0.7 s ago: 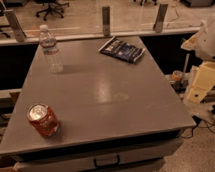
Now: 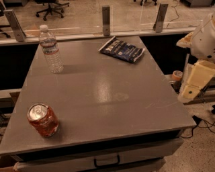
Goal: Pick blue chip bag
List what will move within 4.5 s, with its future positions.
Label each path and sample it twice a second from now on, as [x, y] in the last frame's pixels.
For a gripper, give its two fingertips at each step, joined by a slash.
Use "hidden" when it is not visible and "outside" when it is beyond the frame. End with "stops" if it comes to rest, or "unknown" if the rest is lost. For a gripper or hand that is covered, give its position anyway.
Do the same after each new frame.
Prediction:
blue chip bag: [122, 50] [122, 50] [122, 50] [122, 50] [122, 50] [121, 50] [121, 50] [119, 50] [114, 52] [109, 54]
robot gripper: [182, 100]/[177, 44] [160, 87]/[158, 37] [142, 75]/[144, 33] [129, 66]/[136, 30] [122, 59]/[133, 31] [121, 59]/[135, 37] [122, 58]/[134, 43] [123, 55]/[129, 48] [120, 54]/[123, 51] [116, 54]/[119, 52]

